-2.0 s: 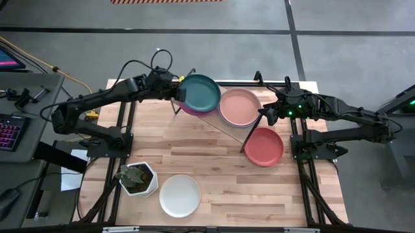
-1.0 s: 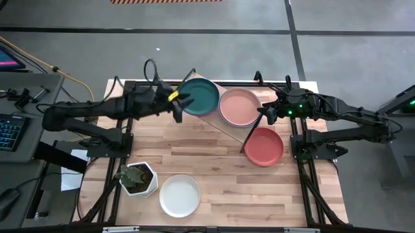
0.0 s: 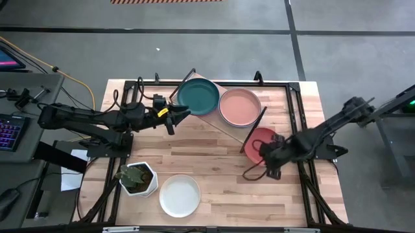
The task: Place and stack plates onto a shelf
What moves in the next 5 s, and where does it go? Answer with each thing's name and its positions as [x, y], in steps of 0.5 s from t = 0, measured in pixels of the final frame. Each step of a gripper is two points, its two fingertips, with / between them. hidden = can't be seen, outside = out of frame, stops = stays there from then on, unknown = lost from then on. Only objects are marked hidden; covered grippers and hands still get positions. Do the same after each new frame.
red plate: [264, 146] [264, 146] [264, 146] [264, 146] [264, 146] [264, 146] [264, 146] [263, 147] [262, 147] [255, 160] [246, 183]
robot's left gripper: [189, 107]/[191, 111] [189, 107]/[191, 111] [189, 107]/[191, 111] [189, 107]/[191, 111] [191, 116]/[192, 122] stops
robot's right gripper: [264, 164]/[266, 155] [264, 169]/[266, 161] [262, 171]/[264, 163] [259, 172]/[259, 164] [257, 174]/[257, 165] [256, 171]/[257, 163] [256, 170]/[257, 163] [256, 169]/[257, 164] [256, 167]/[256, 166] [264, 176]/[264, 176] [261, 196]/[261, 196]

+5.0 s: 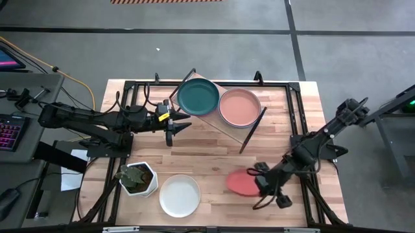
red plate: [246, 183] [220, 139] [231, 121] [241, 102] stops
robot's right gripper: [261, 196]/[261, 196] [236, 158]/[236, 158] [245, 126]/[245, 126] [241, 123]/[241, 123] [240, 121]/[240, 121] [238, 124]/[238, 123] [235, 126]/[236, 119] [254, 87]/[254, 87] [250, 89]/[250, 89] [249, 89]/[249, 89] [255, 90]/[255, 90]

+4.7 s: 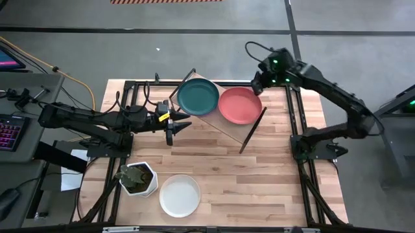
white plate: [180, 195] [180, 195] [180, 195] [180, 195] [180, 195] [180, 195] [183, 189] [194, 158] [202, 114] [203, 92] [202, 89]
robot's left gripper: [190, 117]/[192, 123] [190, 116]/[192, 122] [190, 116]/[192, 121] [197, 137]/[198, 144] [191, 172]/[189, 178] [189, 176]/[185, 181] [187, 174]/[187, 175] [194, 140]/[194, 140] [185, 99]/[185, 99] [187, 81]/[187, 81] [187, 81]/[187, 81]
robot's right gripper: [251, 83]/[251, 83] [253, 100]/[253, 100] [252, 105]/[252, 105] [252, 106]/[252, 106] [252, 108]/[252, 108] [252, 109]/[252, 109] [252, 110]/[252, 110] [252, 111]/[252, 111] [247, 113]/[247, 113] stops

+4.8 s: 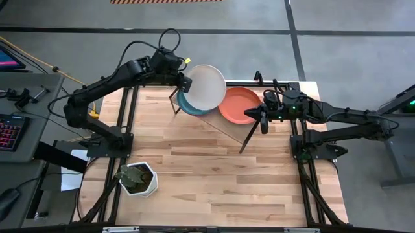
white plate: [204, 87] [200, 91] [196, 95] [197, 95] stops
robot's left gripper: [186, 79]/[186, 79] [180, 83]/[180, 83] [179, 88]/[179, 88] [179, 88]/[180, 88] [179, 87]/[181, 88] [182, 89]/[184, 90] [194, 86]/[195, 87] [206, 100]/[207, 103] [193, 101]/[194, 103] [178, 105]/[178, 108] [178, 109]/[178, 112]

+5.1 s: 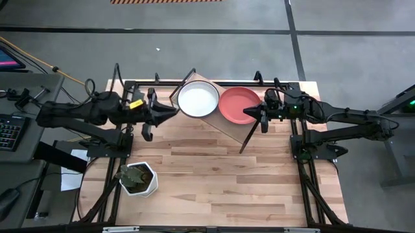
robot's left gripper: [177, 109]/[177, 112] [164, 104]/[164, 104] [158, 107]/[158, 107] [158, 113]/[158, 113] [161, 116]/[161, 116] [166, 132]/[166, 132] [167, 137]/[167, 137] stops
robot's right gripper: [244, 111]/[244, 111] [244, 111]/[244, 111] [244, 112]/[244, 112] [245, 114]/[245, 114] [245, 115]/[245, 115] [246, 116]/[246, 116] [246, 116]/[246, 116] [246, 116]/[246, 116] [246, 116]/[246, 116] [253, 115]/[253, 115] [258, 119]/[258, 119]

